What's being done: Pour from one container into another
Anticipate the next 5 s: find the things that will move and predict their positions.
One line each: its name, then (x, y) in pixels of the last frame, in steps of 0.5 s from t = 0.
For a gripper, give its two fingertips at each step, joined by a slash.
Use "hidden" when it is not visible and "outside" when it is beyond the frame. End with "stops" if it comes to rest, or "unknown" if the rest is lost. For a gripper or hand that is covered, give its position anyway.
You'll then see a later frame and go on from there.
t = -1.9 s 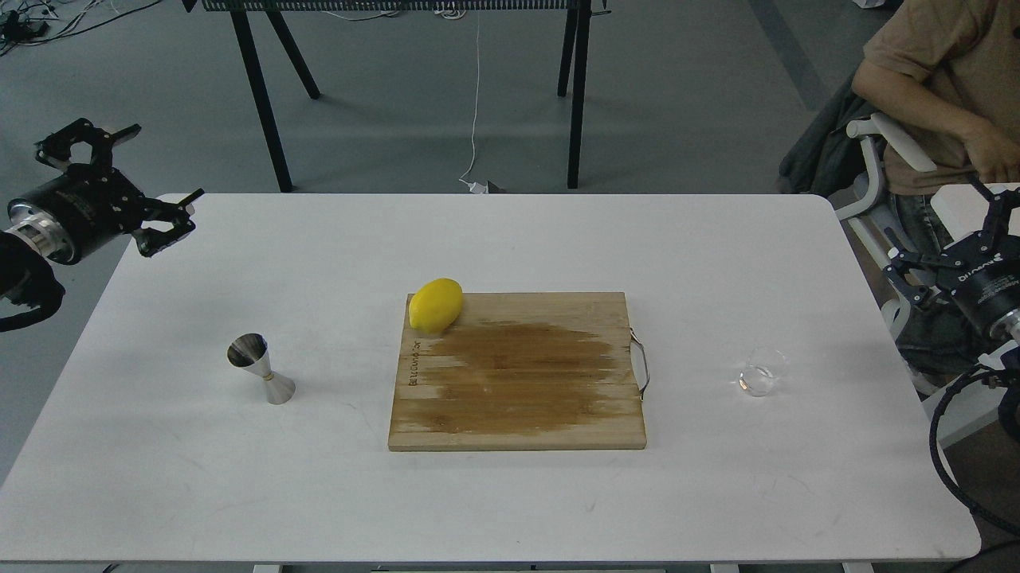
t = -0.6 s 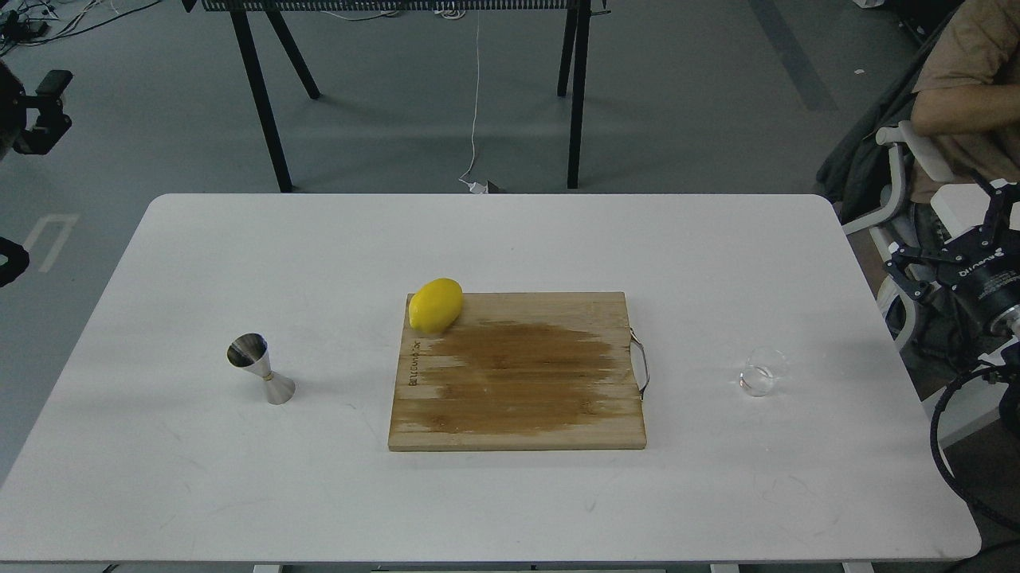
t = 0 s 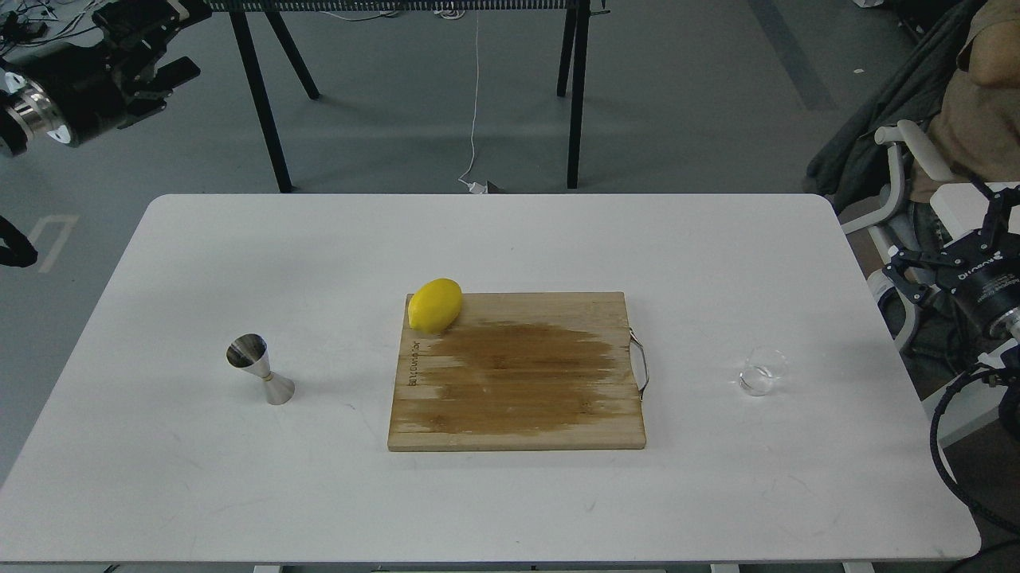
robot's left gripper: (210, 15)/(198, 68) (249, 122)/(212, 134) (197, 187)/(151, 190) (217, 325)/(167, 318) (203, 409)/(151, 408) (259, 404)/(212, 406) (279, 385)/(233, 386) (295, 375)/(250, 377) (309, 361)/(266, 363) (307, 359)/(289, 359) (295, 354)/(292, 354)
robot's right gripper: (972, 177)/(894, 225) (972, 184)/(895, 232) (970, 191)/(894, 237) stops

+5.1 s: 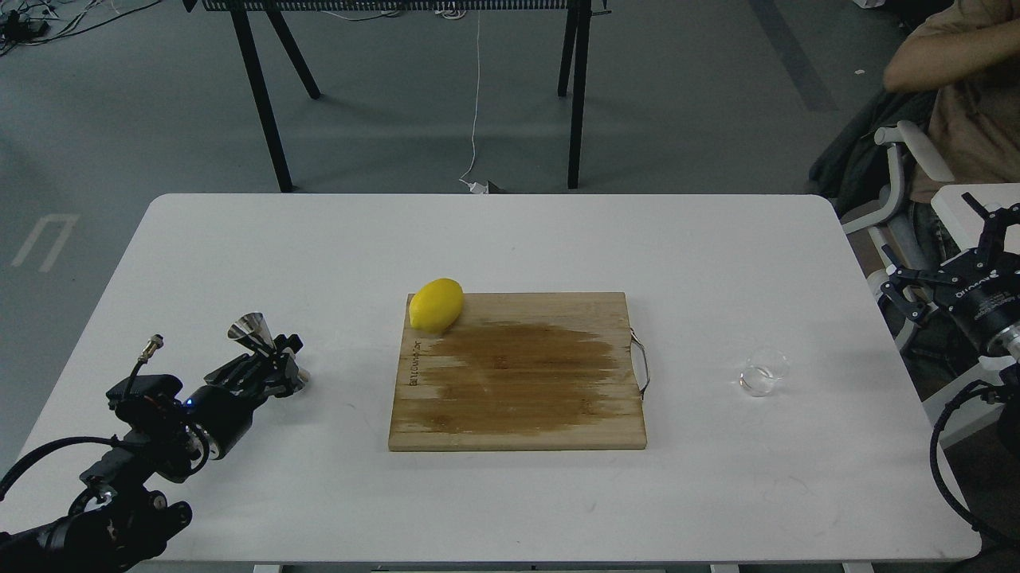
steel jigger: (268, 352) (271, 242) (441, 155) (581, 284) (541, 307) (536, 334) (531, 334) (524, 334) (520, 340) (523, 349) (526, 358)
robot's left gripper: (296, 344)/(293, 344) (303, 223)/(301, 223) (475, 144)/(470, 142) (618, 284)/(615, 281) (569, 310)/(565, 307) (564, 342)/(560, 338) (558, 342)/(548, 333) (554, 342)/(544, 333) (554, 346)/(542, 336) (559, 357)/(531, 333) (559, 372)/(524, 343)

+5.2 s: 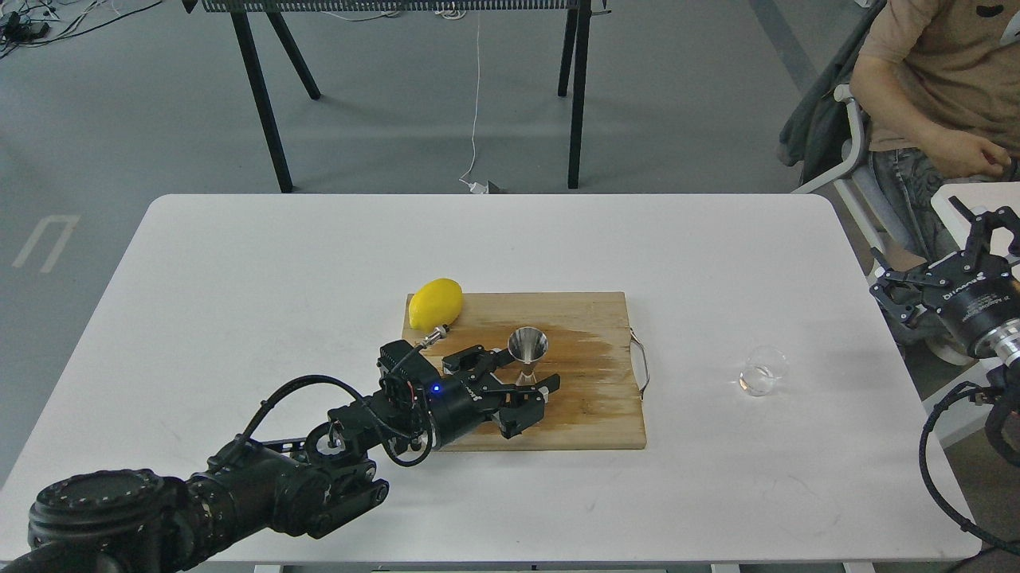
robot's left gripper: (558, 382)/(524, 353) (555, 390)/(521, 362) (556, 390)/(521, 362) (562, 390)/(527, 362) (559, 393)/(524, 365) (539, 385)/(504, 360) (509, 383)/(474, 360) (319, 261)/(284, 268) (204, 185)/(213, 233) (122, 146)/(164, 199) (135, 150)/(183, 200)
robot's right gripper: (955, 201)/(881, 246) (951, 203)/(878, 248) (952, 202)/(878, 248) (952, 203)/(878, 248) (952, 202)/(878, 248) (952, 203)/(878, 248) (951, 205)/(878, 250) (946, 198)/(872, 244) (905, 161)/(832, 209) (951, 205)/(872, 240) (891, 353)/(828, 379)

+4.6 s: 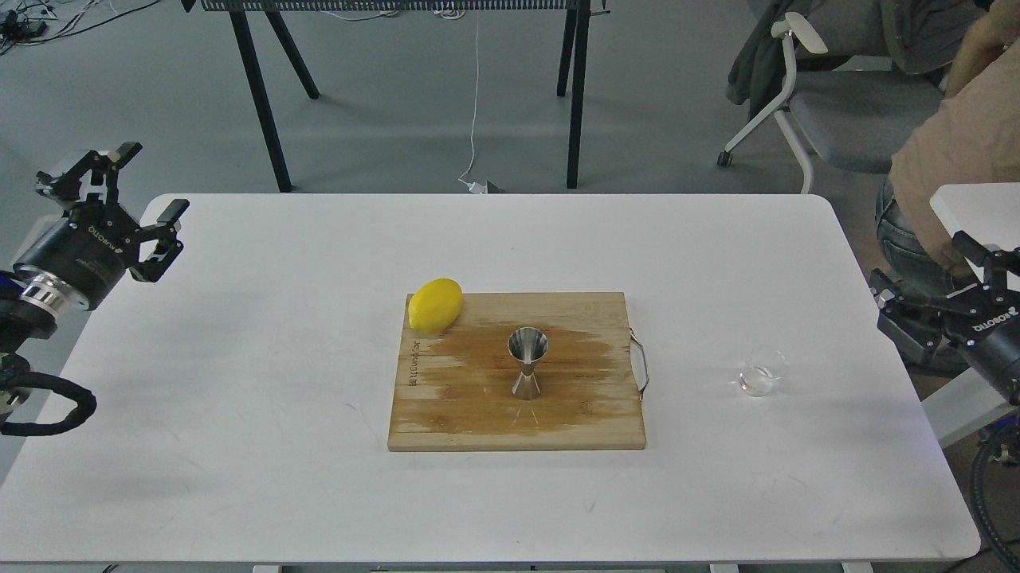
small clear glass cup: (762, 372) (762, 372) (762, 372) (762, 372) (762, 372) (763, 368) (763, 365) (686, 265) (583, 257) (545, 283) (543, 289)
robot's left gripper: (135, 148)/(179, 200) (135, 150)/(183, 200) (133, 154)/(180, 204) (127, 165)/(174, 214) (127, 171)/(173, 220) (126, 178)/(171, 227) (125, 183)/(170, 231) (126, 184)/(170, 232) (137, 187)/(181, 235) (146, 191)/(189, 239) (147, 191)/(190, 239)
robot's right gripper: (956, 240)/(879, 273) (869, 380)/(808, 403) (828, 387)/(771, 409) (802, 373)/(748, 393) (796, 362)/(750, 378) (776, 364)/(747, 374) (770, 360)/(748, 369) (711, 217)/(690, 236) (563, 241)/(556, 269) (538, 259)/(537, 286) (536, 265)/(535, 292)

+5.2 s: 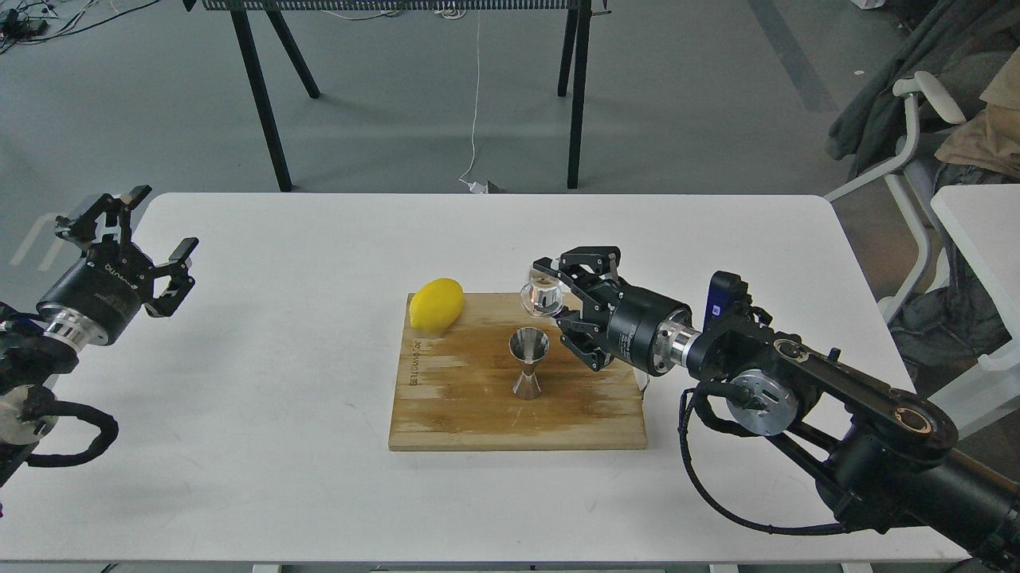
small clear glass cup: (543, 291) (543, 299) (538, 308) (532, 315) (526, 316) (523, 313) (526, 307) (523, 310) (529, 307) stops
robot's right gripper: (539, 266)/(538, 293) (533, 280)/(536, 306) (530, 288)/(534, 312) (524, 293)/(530, 317) (515, 292)/(522, 314) (513, 292)/(522, 313) (515, 287)/(525, 307) (510, 292)/(521, 310) (517, 290)/(529, 307) (512, 292)/(526, 308) (522, 289)/(536, 303)

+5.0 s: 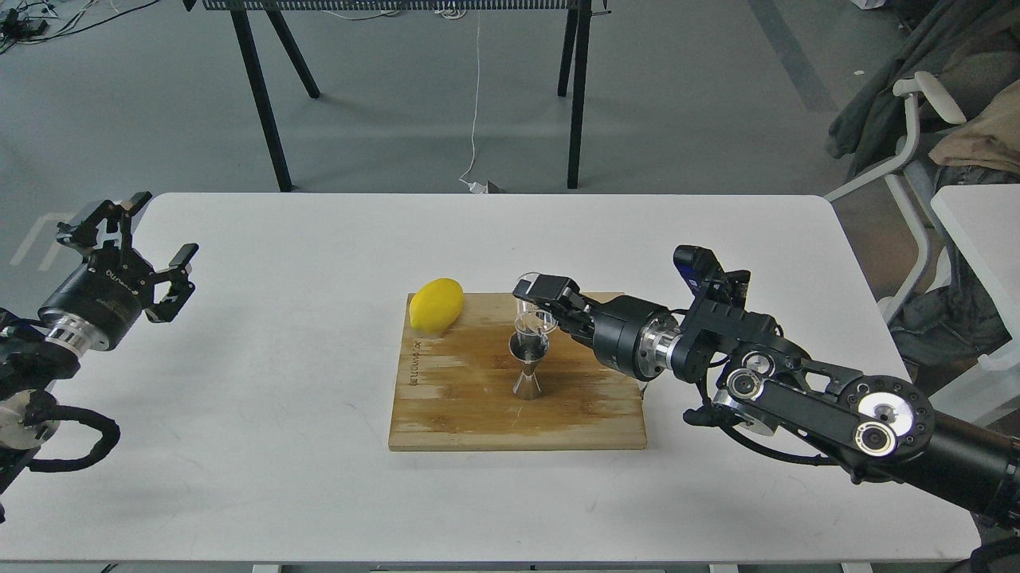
small clear glass cup: (535, 306) (531, 310) (530, 306) (526, 312) (530, 302) (577, 243) (765, 261) (787, 327) (787, 356) (782, 363) (777, 366)
robot's left gripper: (147, 199)/(190, 246) (147, 201)/(189, 247) (147, 202)/(189, 249) (147, 203)/(189, 250) (147, 204)/(189, 250) (147, 204)/(189, 251) (153, 209)/(195, 256) (152, 215)/(194, 261) stops
robot's right gripper: (521, 289)/(536, 303) (518, 294)/(533, 308) (517, 290)/(532, 304) (511, 298)/(527, 310) (512, 291)/(528, 305) (567, 204)/(556, 231) (785, 270)/(760, 276) (800, 335)/(777, 338) (792, 356)/(764, 360) (795, 362)/(749, 370) (801, 364)/(745, 374)

